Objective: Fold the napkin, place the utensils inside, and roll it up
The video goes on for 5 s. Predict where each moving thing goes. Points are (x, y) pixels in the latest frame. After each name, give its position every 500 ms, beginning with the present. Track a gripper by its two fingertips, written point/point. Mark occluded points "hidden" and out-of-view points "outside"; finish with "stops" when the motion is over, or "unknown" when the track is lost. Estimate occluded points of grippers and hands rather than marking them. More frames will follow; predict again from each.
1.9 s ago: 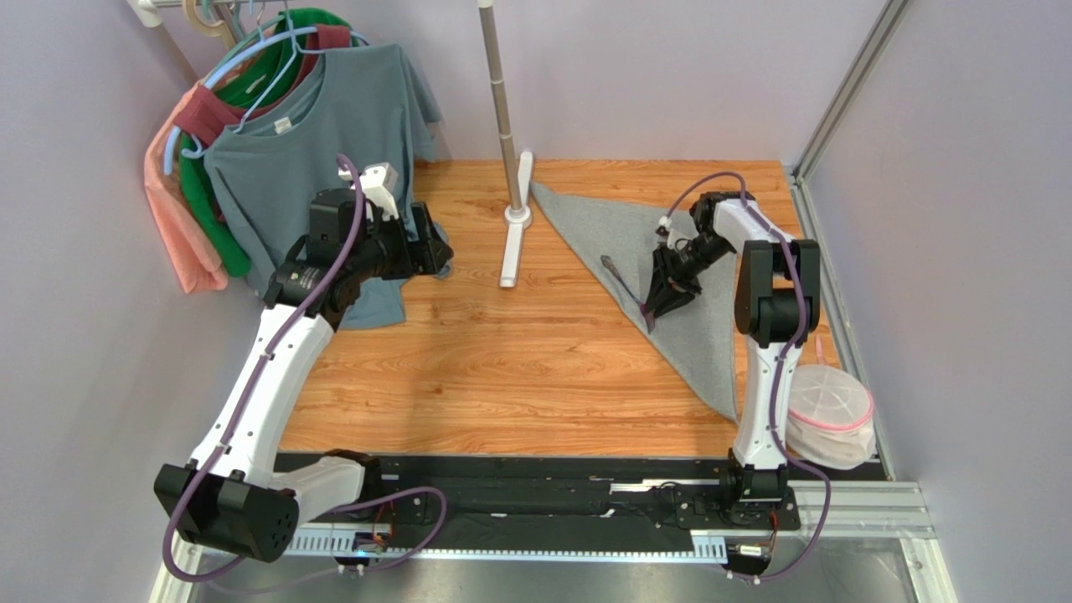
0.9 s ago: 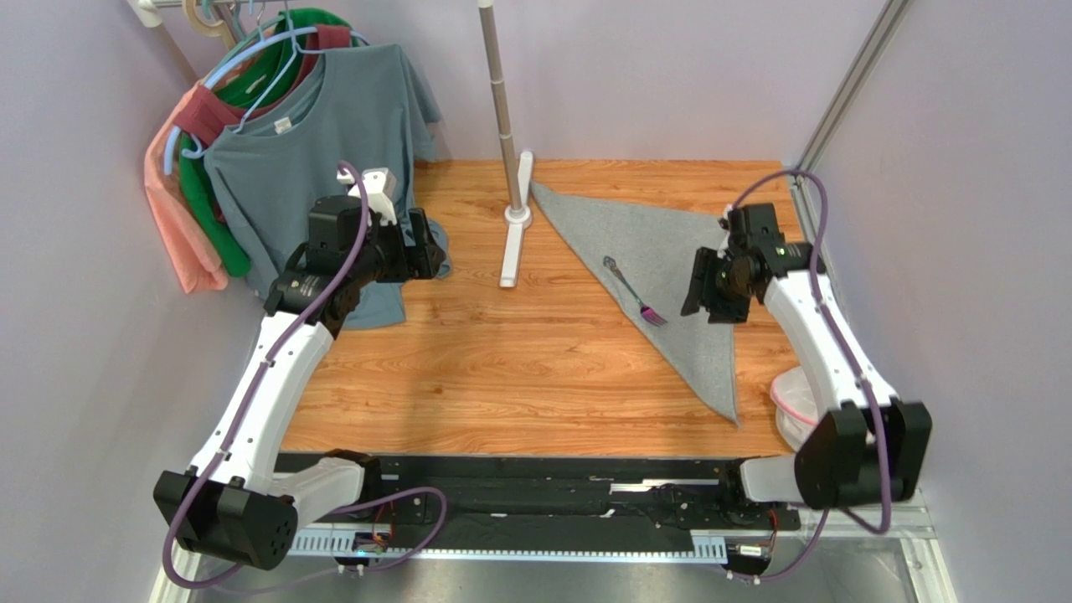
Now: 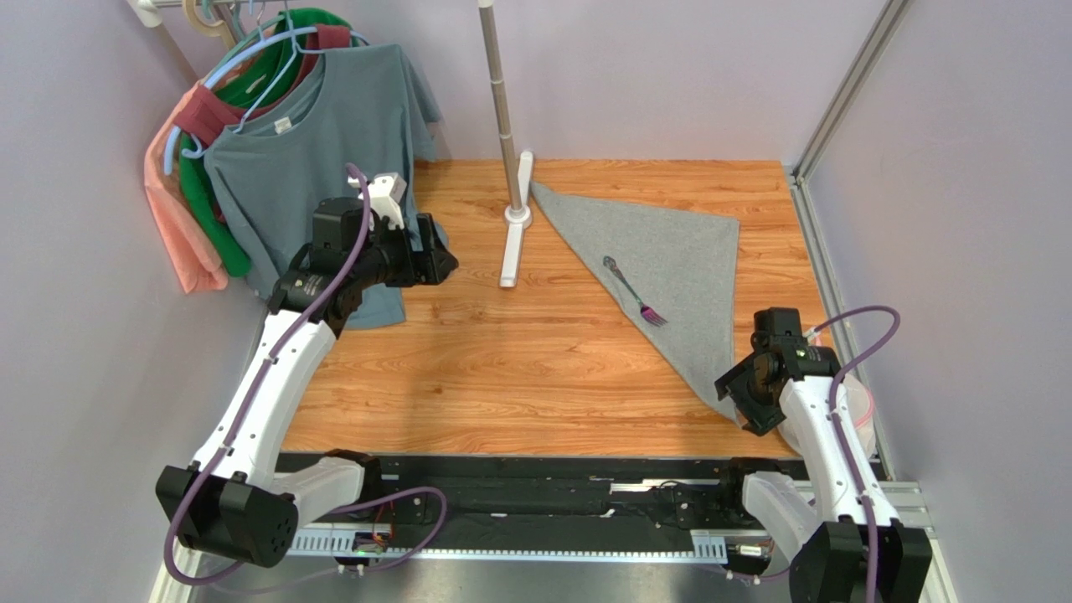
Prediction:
purple metallic fork: (635, 291) (635, 291) (635, 291) (635, 291) (636, 292) (637, 293) (637, 293) (638, 294) (651, 304) (661, 315) (658, 314)
robot's right gripper: (723, 399)/(745, 424) (727, 408)/(747, 435) (724, 409)/(743, 435) (737, 415)/(750, 438) (735, 424)/(746, 442) (738, 420)/(744, 432) (742, 418)/(742, 418) (751, 403)/(751, 403) (788, 387)/(788, 387) (792, 338)/(792, 338) (725, 270)/(725, 270)

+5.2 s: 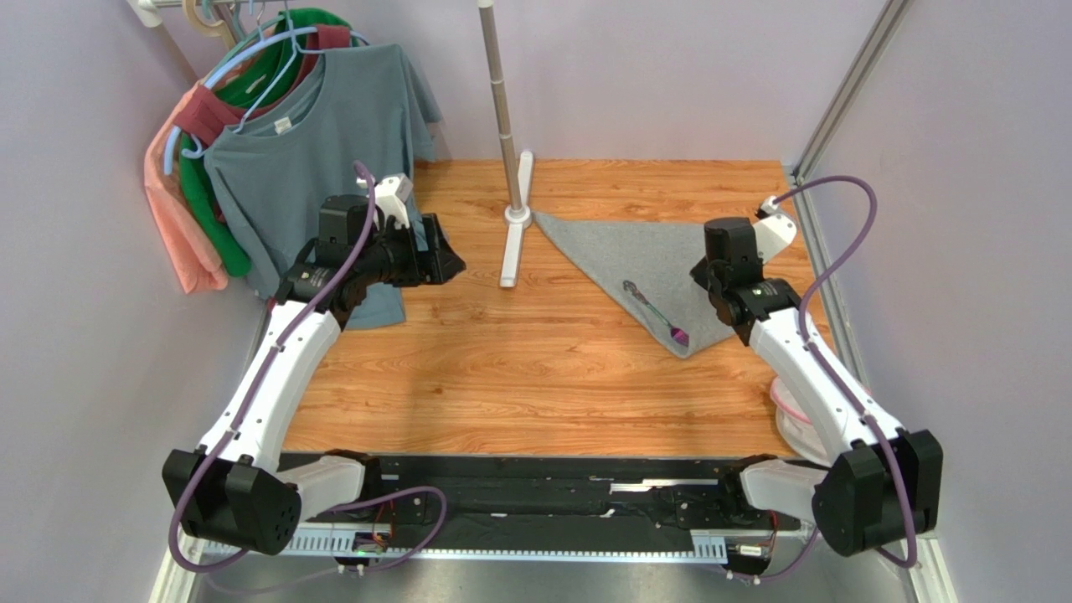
robot's right gripper: (712, 266)/(712, 266) (672, 249)/(672, 249) (644, 257)/(644, 257) (622, 266)/(622, 266) (613, 267)/(629, 272) (655, 257)/(677, 271) (678, 338)/(695, 358) (680, 333)/(694, 353) (681, 336)/(690, 350) (682, 340)/(688, 349) (684, 332)/(697, 350)

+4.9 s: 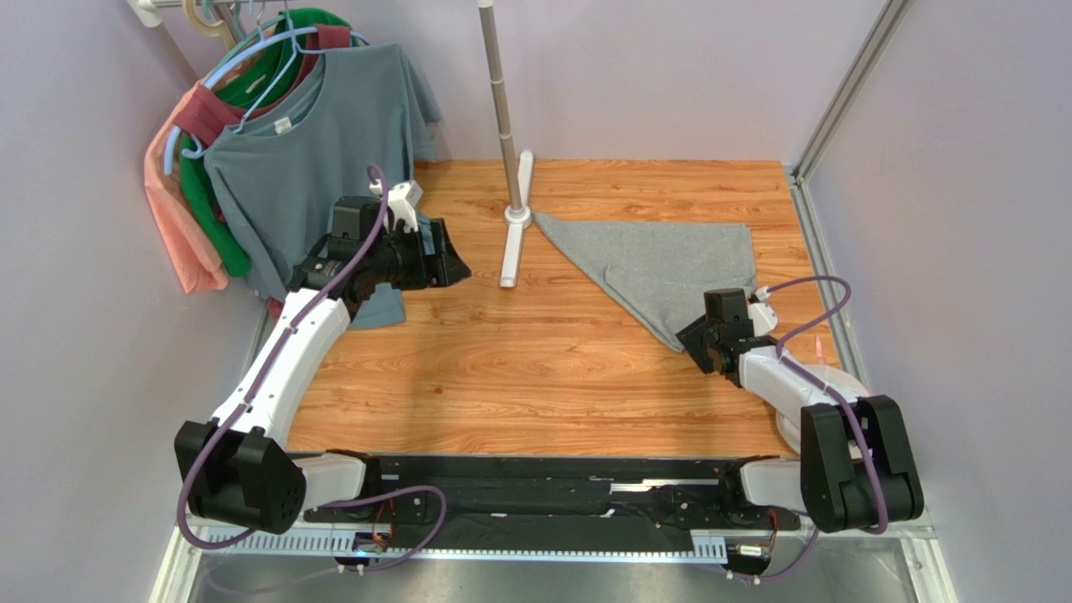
grey cloth napkin: (670, 271) (670, 271) (670, 271) (670, 271) (670, 271) (670, 271) (670, 272) (667, 281) (647, 312) (634, 336) (627, 347)
robot's left gripper: (436, 275)/(469, 272) (437, 275)/(470, 271) (436, 275)/(469, 271) (435, 276)/(469, 272) (435, 276)/(469, 272) (435, 276)/(469, 272) (436, 276)/(469, 272) (437, 276)/(471, 273) (438, 307)/(470, 298) (440, 351)/(467, 335) (455, 359)/(473, 345)
robot's right gripper: (682, 336)/(693, 351) (663, 284)/(683, 294) (592, 290)/(613, 283) (597, 296)/(616, 285) (595, 287)/(613, 276) (602, 289)/(611, 284) (604, 287)/(604, 287) (608, 302)/(608, 302) (591, 346)/(591, 346) (578, 383)/(578, 383) (572, 397)/(572, 397)

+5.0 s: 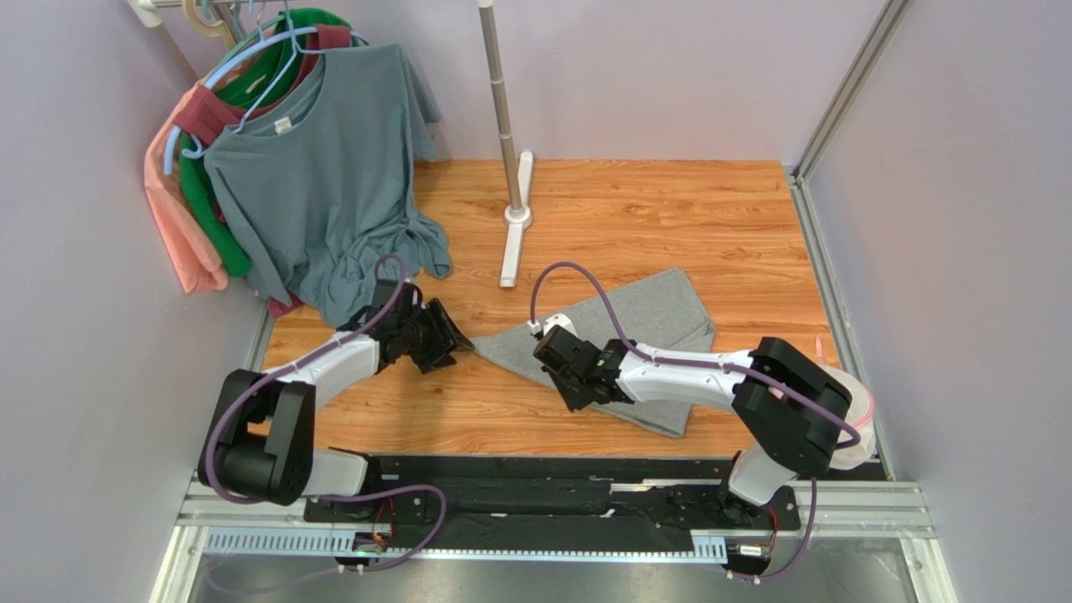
grey cloth napkin: (626, 348) (625, 350) (625, 350) (625, 353) (624, 354) (635, 357) (643, 359) stops
robot's left gripper: (455, 359)/(472, 346) (456, 354)/(470, 342) (463, 350)/(467, 346) (466, 346)/(466, 346) (481, 318)/(481, 318) (570, 323)/(570, 323) (634, 372)/(634, 372) (669, 413)/(669, 413) (656, 408)/(656, 408) (657, 378)/(657, 378) (663, 379)/(663, 379)
robot's right gripper: (572, 397)/(572, 397) (571, 400)/(571, 400) (571, 400)/(571, 400) (566, 407)/(574, 402) (567, 375)/(590, 366) (661, 325)/(687, 329) (681, 330)/(707, 336) (688, 331)/(714, 337) (688, 331)/(715, 337) (688, 344)/(715, 350) (688, 344)/(715, 349)

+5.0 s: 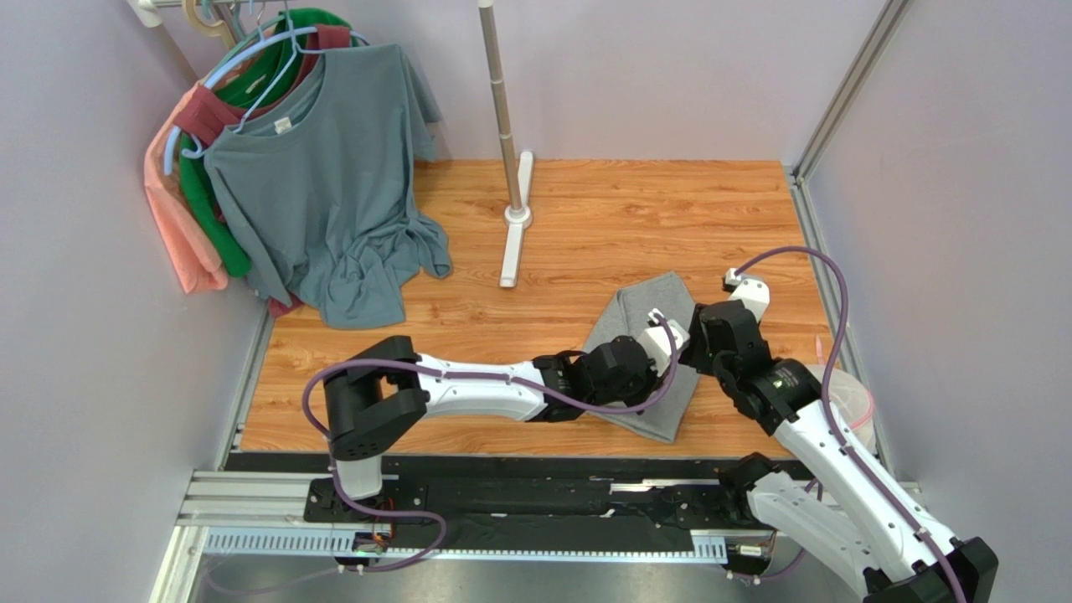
robot's left gripper: (663, 382)/(663, 382) (644, 387)/(669, 418) (571, 341)/(607, 360) (561, 371)/(593, 378) (568, 382)/(594, 387) (574, 382)/(588, 385) (574, 389)/(578, 390) (575, 390)/(578, 390) (572, 389)/(580, 391) stops
robot's right gripper: (688, 344)/(715, 349) (685, 350)/(712, 356) (671, 372)/(697, 380) (649, 399)/(673, 407) (643, 409)/(666, 416) (641, 414)/(663, 420) (643, 418)/(659, 423) (639, 420)/(650, 423) (645, 421)/(645, 421) (650, 402)/(650, 402) (651, 393)/(660, 394)

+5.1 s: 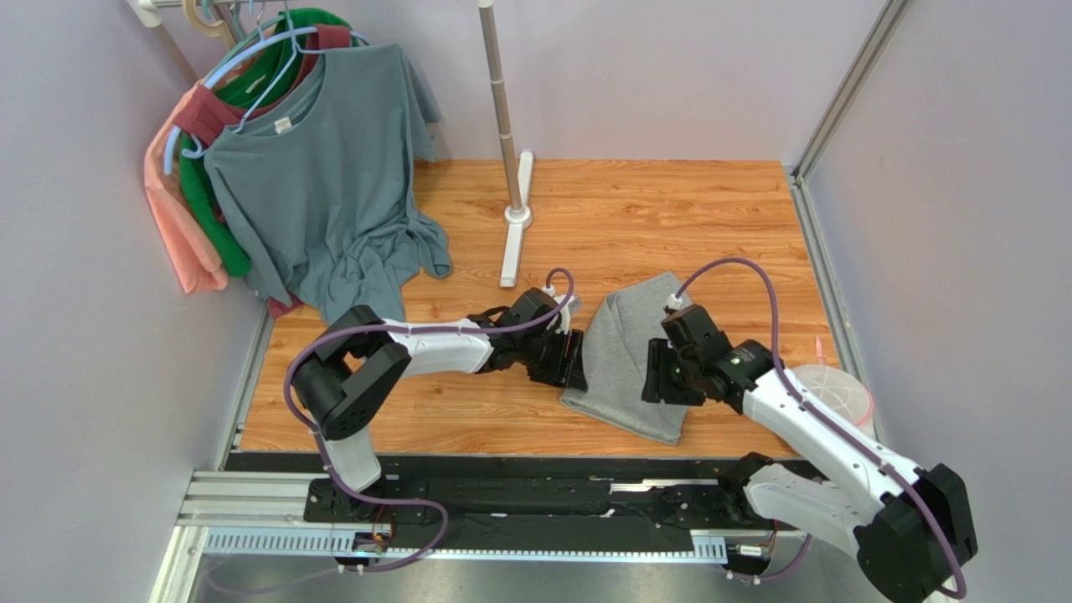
robot's left gripper: (569, 385)/(587, 389) (551, 374)/(574, 377) (534, 369)/(558, 370) (536, 371)/(560, 371) (535, 370)/(559, 370) (535, 369)/(558, 369) (535, 367)/(558, 368) (532, 371)/(556, 371) (538, 381)/(561, 381) (559, 390)/(580, 391) (563, 394)/(577, 393)
robot's right gripper: (644, 397)/(664, 398) (611, 421)/(632, 414) (615, 426)/(635, 415) (635, 433)/(653, 423) (653, 430)/(657, 428) (654, 413)/(654, 413) (657, 406)/(657, 406) (645, 422)/(661, 411) (621, 429)/(645, 415) (623, 405)/(648, 399) (632, 406)/(638, 405)

